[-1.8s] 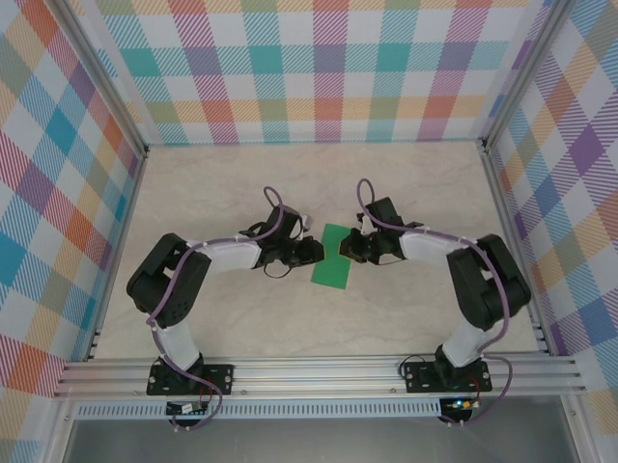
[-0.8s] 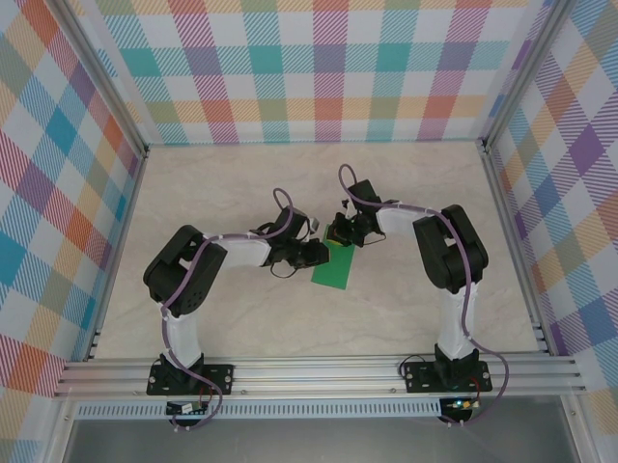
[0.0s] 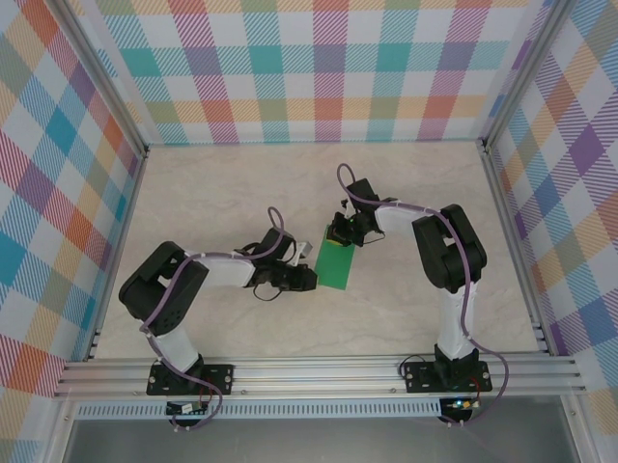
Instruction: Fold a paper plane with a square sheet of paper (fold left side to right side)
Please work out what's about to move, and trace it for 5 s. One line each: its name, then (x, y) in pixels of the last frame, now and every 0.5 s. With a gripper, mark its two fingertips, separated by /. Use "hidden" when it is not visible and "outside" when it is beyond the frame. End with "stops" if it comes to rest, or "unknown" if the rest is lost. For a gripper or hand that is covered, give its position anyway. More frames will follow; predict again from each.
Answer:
robot's left gripper: (313, 286)/(317, 286) (300, 274)/(310, 274) (314, 256)/(325, 255) (323, 240)/(332, 238) (322, 245)/(330, 243) (322, 245)/(330, 243) (322, 245)/(330, 243) (322, 245)/(330, 243) (317, 240)/(330, 238) (307, 253)/(325, 258) (328, 271)/(351, 288)
robot's right gripper: (328, 240)/(328, 241) (319, 230)/(331, 233) (345, 257)/(374, 264) (348, 271)/(376, 282) (345, 265)/(368, 277) (339, 264)/(351, 275) (339, 266)/(349, 275) (334, 263)/(344, 271) (334, 257)/(344, 265) (335, 242)/(343, 249) (334, 242)/(343, 248)

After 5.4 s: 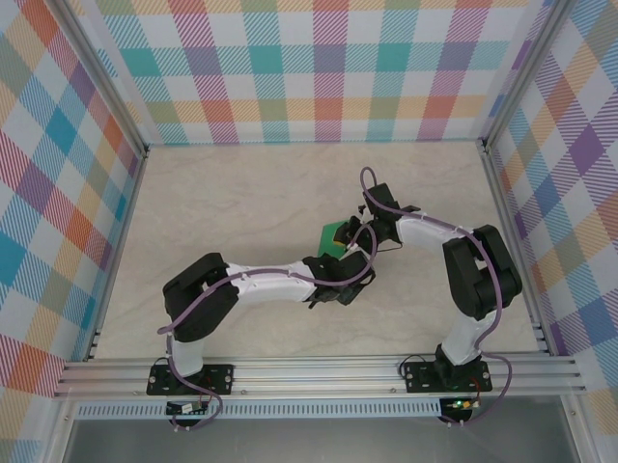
robot's left gripper: (329, 266)/(350, 285) (332, 275)/(337, 280) (336, 278)/(337, 278) (330, 269)/(330, 269) (322, 269)/(323, 270) (319, 267)/(320, 267) (317, 265)/(318, 265) stops
robot's right gripper: (335, 243)/(343, 249) (335, 244)/(343, 250) (344, 222)/(359, 232) (367, 262)/(371, 265) (344, 283)/(344, 284) stops

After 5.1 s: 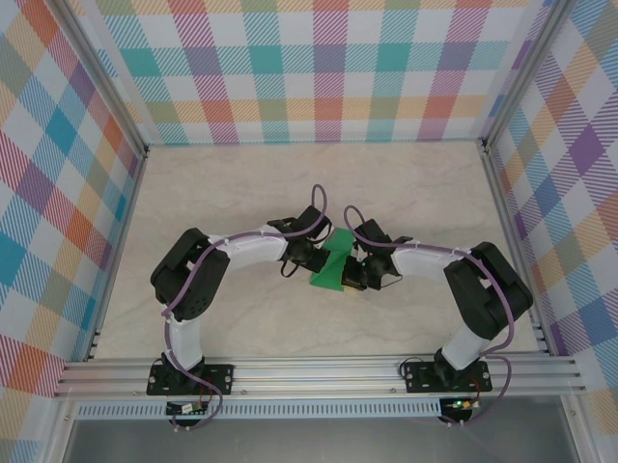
robot's left gripper: (317, 261)/(318, 261) (317, 263)/(318, 263) (317, 263)/(318, 263) (318, 263)/(319, 264) (318, 263)/(319, 264) (318, 263)/(319, 264) (317, 263)/(320, 264) (321, 249)/(329, 253) (322, 274)/(328, 276) (316, 280)/(321, 282) (315, 280)/(319, 281)
robot's right gripper: (344, 285)/(344, 285) (344, 285)/(344, 285) (342, 267)/(342, 267) (333, 261)/(333, 261) (329, 255)/(329, 255) (333, 261)/(334, 261) stops

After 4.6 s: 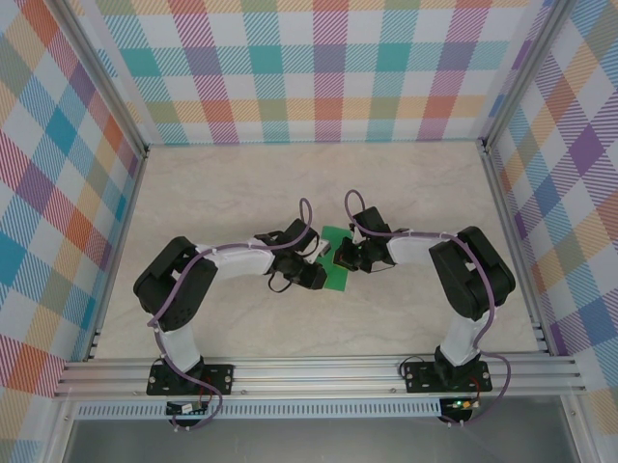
robot's left gripper: (317, 280)/(321, 282) (315, 280)/(319, 281) (309, 281)/(313, 282) (300, 283)/(303, 284) (314, 277)/(317, 277) stops
robot's right gripper: (335, 263)/(335, 263) (336, 263)/(336, 263) (336, 264)/(336, 264) (336, 264)/(336, 264) (336, 263)/(336, 263) (335, 263)/(335, 263) (328, 263)/(328, 263) (319, 270)/(319, 270) (322, 273)/(322, 273) (330, 270)/(330, 270) (347, 264)/(347, 264)

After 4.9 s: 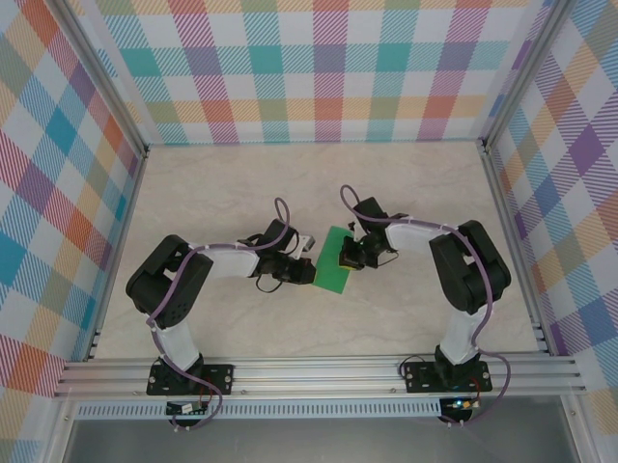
green folded paper: (335, 259) (336, 259) (337, 259) (337, 259) (337, 259) (337, 259) (337, 259) (338, 249) (341, 180) (318, 187) (320, 191)
robot's left gripper: (313, 278)/(314, 278) (312, 278)/(314, 278) (304, 283)/(306, 283) (299, 271)/(309, 273) (322, 258)/(327, 259) (321, 255)/(323, 255) (319, 254)/(323, 255) (281, 235)/(306, 236) (281, 214)/(296, 214) (299, 212)/(302, 215) (303, 214)/(304, 215)
robot's right gripper: (342, 265)/(342, 265) (353, 262)/(353, 262) (354, 262)/(354, 262) (358, 238)/(382, 243) (360, 265)/(386, 272) (344, 261)/(363, 273) (335, 255)/(345, 263) (338, 241)/(338, 241) (346, 185)/(346, 185) (324, 199)/(324, 199) (324, 202)/(324, 201)

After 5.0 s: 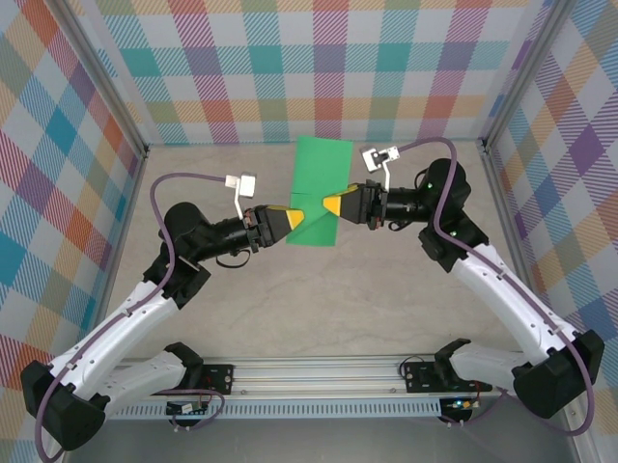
green folded paper: (320, 191) (311, 203) (278, 226) (286, 239) (294, 252) (302, 265) stops
robot's left gripper: (303, 214)/(304, 215) (297, 223)/(297, 223) (278, 245)/(278, 245) (294, 262)/(294, 262) (307, 275)/(315, 279) (292, 251)/(324, 255) (247, 265)/(277, 254) (257, 266)/(280, 254) (263, 271)/(285, 260) (276, 269)/(293, 260) (283, 269)/(298, 262)
robot's right gripper: (325, 202)/(324, 201) (349, 206)/(374, 203) (413, 260)/(451, 270) (428, 264)/(467, 276) (430, 265)/(469, 277) (395, 261)/(428, 267) (334, 246)/(339, 248) (314, 240)/(315, 240) (318, 245)/(319, 246) stops

